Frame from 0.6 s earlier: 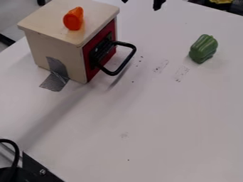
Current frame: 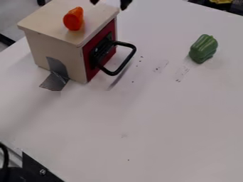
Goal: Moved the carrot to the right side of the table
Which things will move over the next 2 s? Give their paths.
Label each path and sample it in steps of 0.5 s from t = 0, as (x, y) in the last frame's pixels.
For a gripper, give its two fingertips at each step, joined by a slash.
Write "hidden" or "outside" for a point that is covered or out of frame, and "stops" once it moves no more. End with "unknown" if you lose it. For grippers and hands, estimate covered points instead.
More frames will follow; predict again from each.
orange toy carrot: (74, 19) (74, 19) (76, 19) (97, 22) (130, 25)
robot gripper: (94, 4)/(123, 10) (65, 8)/(91, 12) (65, 20)/(88, 24) (85, 27)/(106, 32) (118, 31)/(138, 38)

